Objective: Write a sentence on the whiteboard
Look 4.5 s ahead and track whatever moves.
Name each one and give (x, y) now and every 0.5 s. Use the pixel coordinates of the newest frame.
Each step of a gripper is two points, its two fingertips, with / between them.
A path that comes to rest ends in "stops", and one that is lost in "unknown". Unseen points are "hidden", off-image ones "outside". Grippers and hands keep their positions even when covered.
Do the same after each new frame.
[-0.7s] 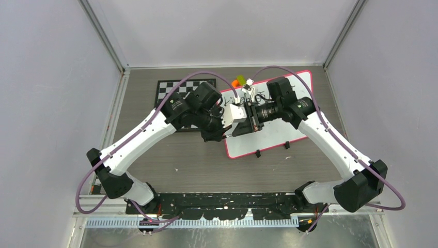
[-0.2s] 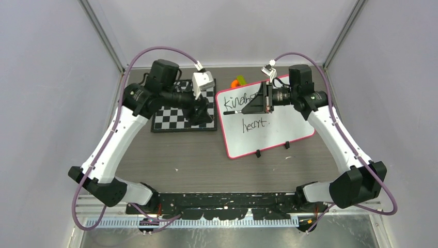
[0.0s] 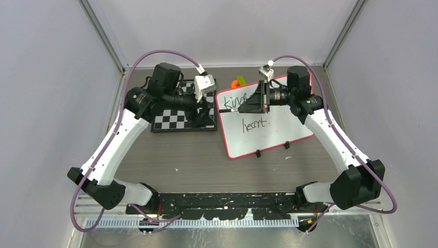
white marker with black cap: (236, 110) (234, 117) (231, 125) (219, 132) (201, 138) (189, 147) (188, 152) (189, 155) stops
robot's left gripper: (210, 107)/(215, 122) (217, 118)/(218, 127) (219, 129)/(219, 131) (223, 136)/(223, 138) (188, 133)/(189, 134) (175, 158)/(175, 159) (176, 157)/(176, 158) (174, 152)/(176, 158) (164, 106)/(176, 121) (149, 106)/(166, 108)
robot's right gripper: (238, 110)/(239, 111) (229, 118)/(229, 118) (230, 123)/(230, 123) (235, 126)/(235, 126) (265, 94)/(269, 96) (277, 108)/(286, 110) (277, 112)/(287, 114) (277, 113)/(287, 114) (292, 108)/(305, 109) (317, 114)/(330, 118)

